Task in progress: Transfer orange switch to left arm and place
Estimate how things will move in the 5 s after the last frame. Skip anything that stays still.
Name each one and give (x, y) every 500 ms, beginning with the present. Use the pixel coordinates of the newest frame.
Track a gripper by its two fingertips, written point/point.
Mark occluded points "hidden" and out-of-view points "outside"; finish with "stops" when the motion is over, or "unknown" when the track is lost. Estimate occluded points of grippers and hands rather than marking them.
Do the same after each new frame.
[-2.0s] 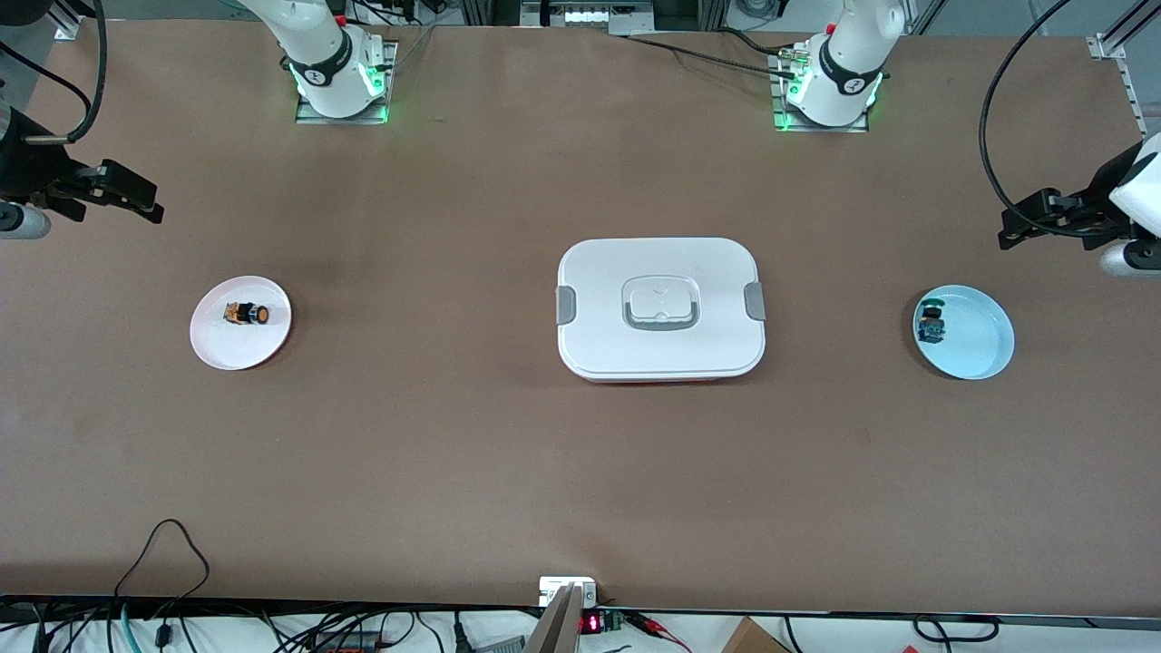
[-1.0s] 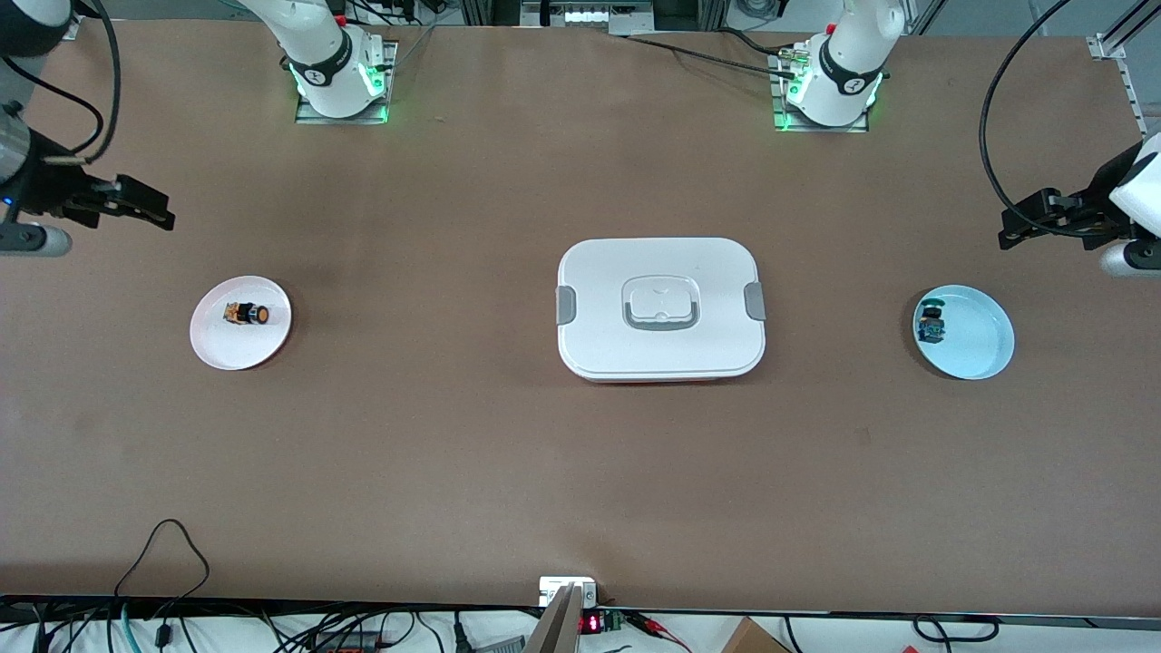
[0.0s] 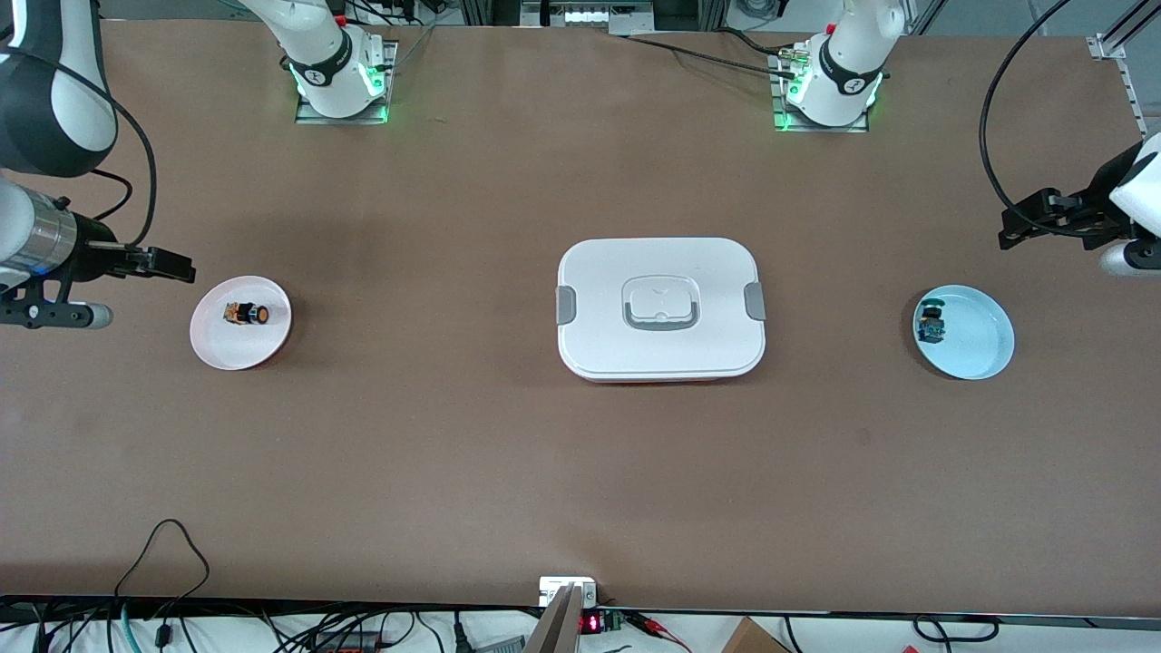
robot's right gripper: (127, 272)/(189, 277) (146, 312)/(205, 315) (167, 341)/(224, 341) (186, 334)/(238, 335) (207, 323)/(255, 325) (213, 314)/(260, 316) (215, 308)/(260, 311) (219, 310)/(264, 313) (223, 310)/(268, 313) stops

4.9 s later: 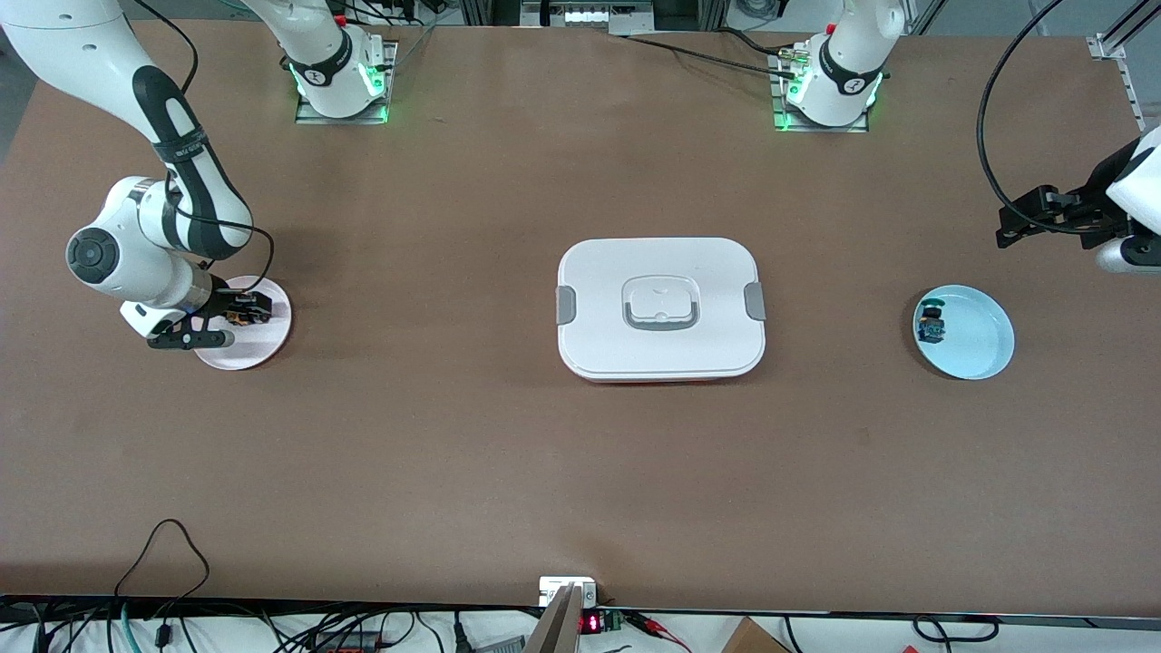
orange and black switch: (250, 310) (259, 308) (244, 310) (256, 293) (327, 262) (414, 227) (495, 208) (566, 210) (637, 212) (664, 213) (673, 213)
robot's left gripper: (1002, 240)/(1079, 242) (1004, 241)/(1082, 242) (1004, 241)/(1081, 242) (1003, 241)/(1080, 242) (1003, 241)/(1080, 242) (1003, 241)/(1080, 242) (992, 240)/(1069, 243) (981, 245)/(1056, 249) (952, 221)/(993, 228) (902, 206)/(901, 222) (755, 213)/(760, 231)
robot's right gripper: (231, 313)/(265, 312) (242, 314)/(276, 311) (222, 317)/(259, 312) (227, 308)/(267, 296) (285, 282)/(320, 259) (386, 270)/(408, 227) (507, 217)/(513, 160) (591, 232)/(591, 174) (650, 241)/(652, 185) (671, 246)/(678, 189) (676, 246)/(684, 189)

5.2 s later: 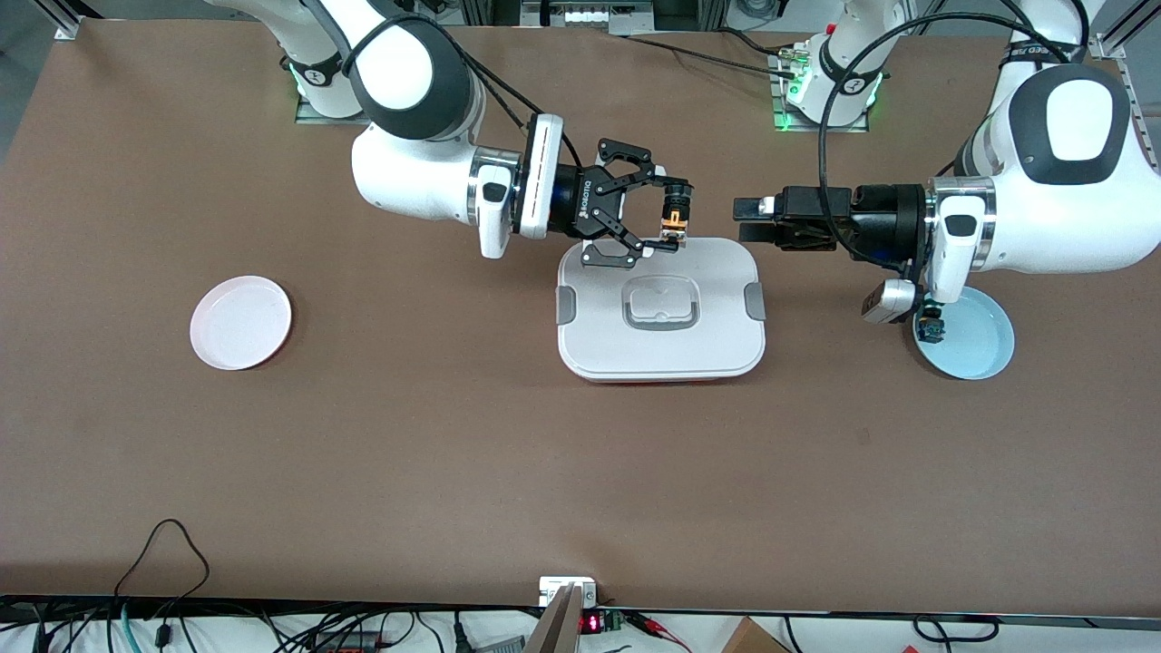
orange and black switch: (675, 212) (676, 213) (674, 217) (674, 219) (674, 220) (673, 221) (698, 227) (756, 241) (878, 252) (948, 277) (994, 310)
robot's left gripper: (735, 210)/(740, 233) (714, 224)/(716, 245) (687, 217)/(692, 235) (677, 218)/(683, 231) (668, 220)/(673, 227) (668, 220)/(672, 227) (673, 219)/(677, 226) (748, 238)/(754, 245) (871, 249)/(885, 254) (968, 276)/(994, 278) (985, 309)/(1011, 313)
robot's right gripper: (678, 245)/(687, 189) (679, 246)/(687, 189) (678, 249)/(687, 193) (676, 252)/(685, 197) (675, 253)/(684, 197) (675, 253)/(684, 198) (668, 260)/(680, 187) (654, 273)/(668, 199) (607, 282)/(620, 207) (500, 294)/(498, 223) (466, 282)/(461, 212)

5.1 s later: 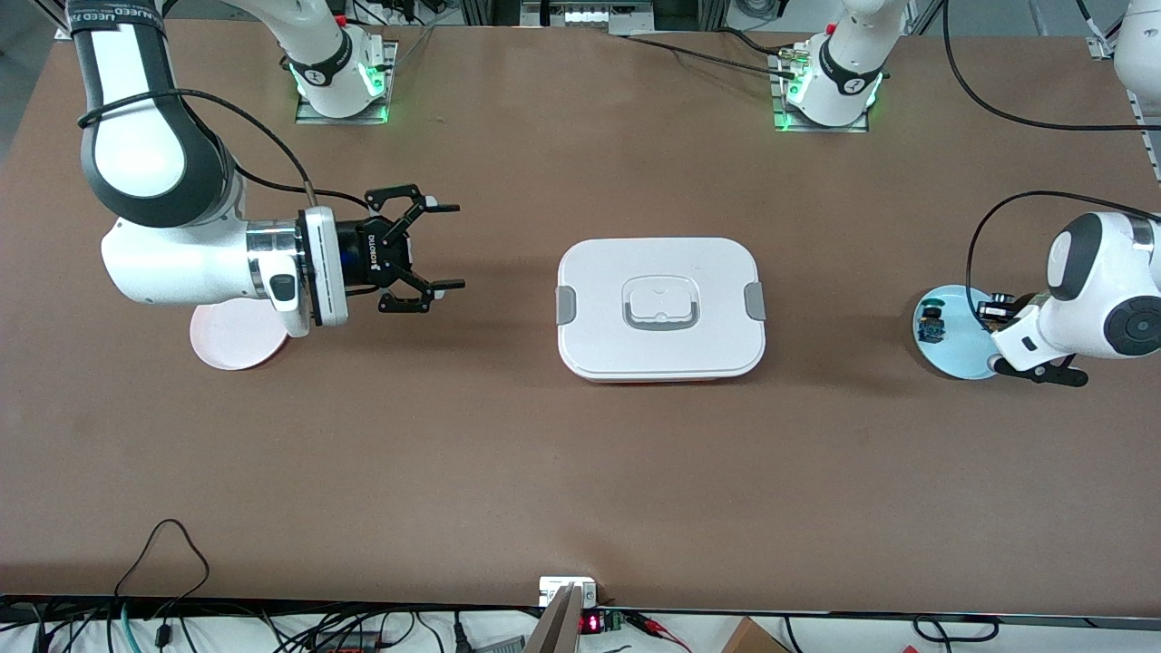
orange and black switch: (1000, 314) (993, 323) (989, 333) stops
robot's left gripper: (986, 311)/(1012, 315) (982, 322)/(1006, 327) (985, 334)/(1010, 339) (980, 333)/(1005, 338) (988, 333)/(1044, 340) (1028, 329)/(1102, 338) (997, 315)/(1070, 329) (971, 248)/(1044, 261) (971, 248)/(1044, 261) (963, 232)/(1035, 244) (966, 240)/(1039, 250)
robot's right gripper: (464, 280)/(460, 210) (392, 269)/(390, 209) (306, 293)/(337, 250) (232, 293)/(286, 275) (132, 291)/(198, 282) (123, 287)/(188, 289) (126, 290)/(190, 293) (119, 289)/(185, 291) (89, 265)/(159, 267) stops

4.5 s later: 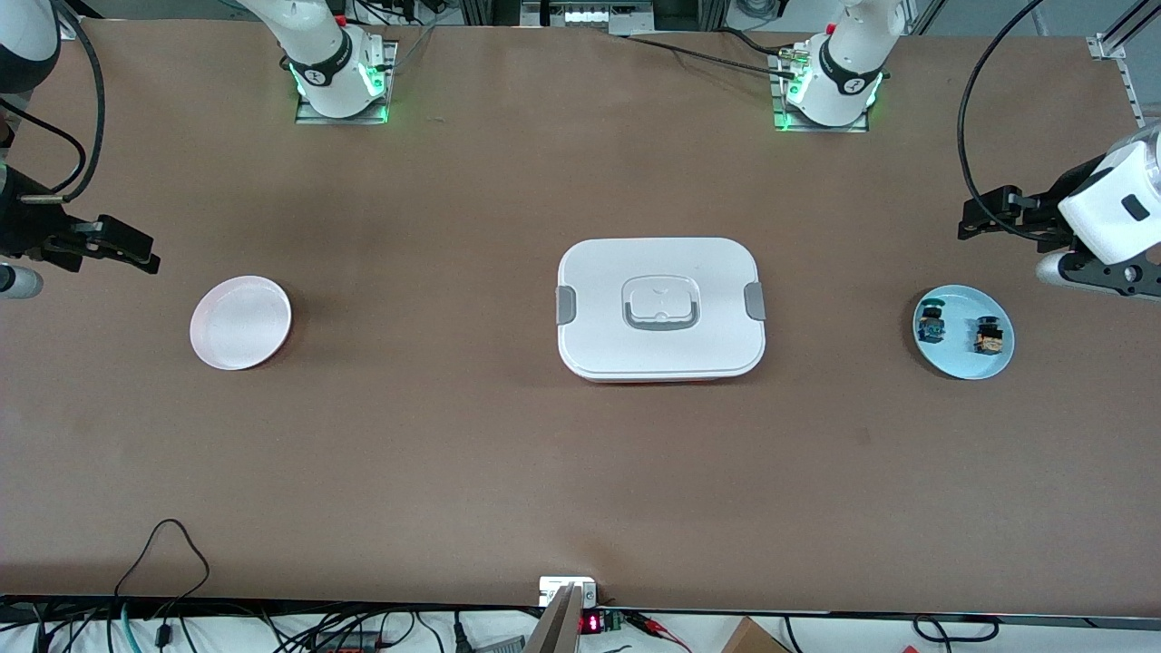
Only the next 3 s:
robot's left gripper: (963, 232)/(1036, 244) (966, 240)/(1039, 250) (966, 240)/(1039, 250) (967, 242)/(1041, 251) (985, 260)/(1059, 262) (1050, 238)/(1126, 232) (1034, 216)/(1109, 211)

